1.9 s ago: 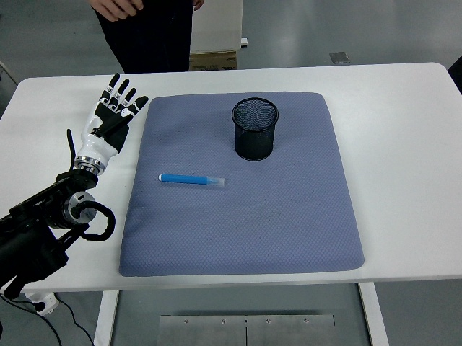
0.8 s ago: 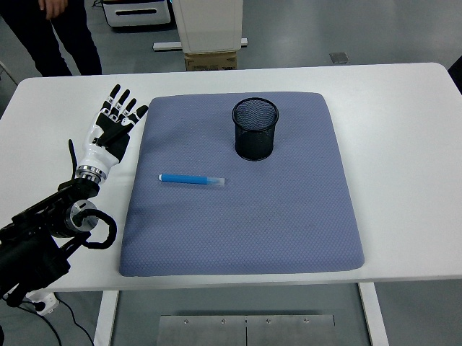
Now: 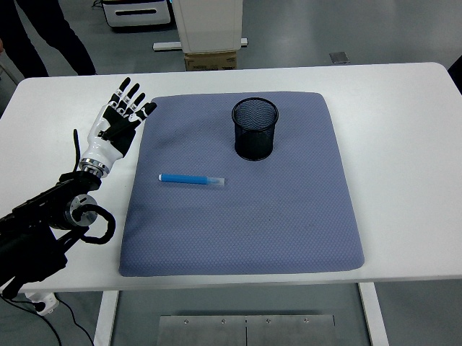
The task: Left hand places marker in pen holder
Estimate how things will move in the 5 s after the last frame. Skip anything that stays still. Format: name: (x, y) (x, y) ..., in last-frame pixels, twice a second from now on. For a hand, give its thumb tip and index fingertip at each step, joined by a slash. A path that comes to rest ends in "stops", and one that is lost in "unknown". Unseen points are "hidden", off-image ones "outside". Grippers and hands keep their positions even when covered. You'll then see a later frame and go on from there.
black and white robot hand: (155, 105)/(128, 79) (188, 116)/(176, 66) (191, 128)/(193, 73) (187, 175)/(214, 119) (181, 197)/(218, 147) (182, 205)/(222, 160) (188, 201)/(225, 167) (195, 196)/(222, 177) (197, 193)/(218, 183) (196, 193)/(215, 186) (196, 191)/(210, 188)

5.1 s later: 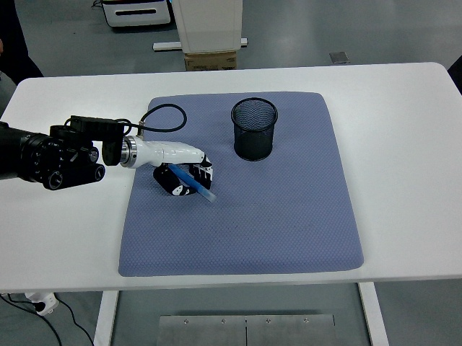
blue marker: (190, 181) (191, 176) (198, 155) (210, 128) (230, 101) (251, 86) (255, 84) (254, 80) (263, 78) (264, 91) (257, 123)
black and white robot hand: (196, 191)/(209, 189) (197, 186)/(209, 184) (204, 164)/(216, 162) (216, 137)/(229, 132) (235, 109)/(248, 100) (256, 91)/(269, 81) (260, 89)/(270, 76) (260, 87)/(267, 72) (268, 85)/(274, 67) (272, 89)/(274, 62) (275, 86)/(259, 24)

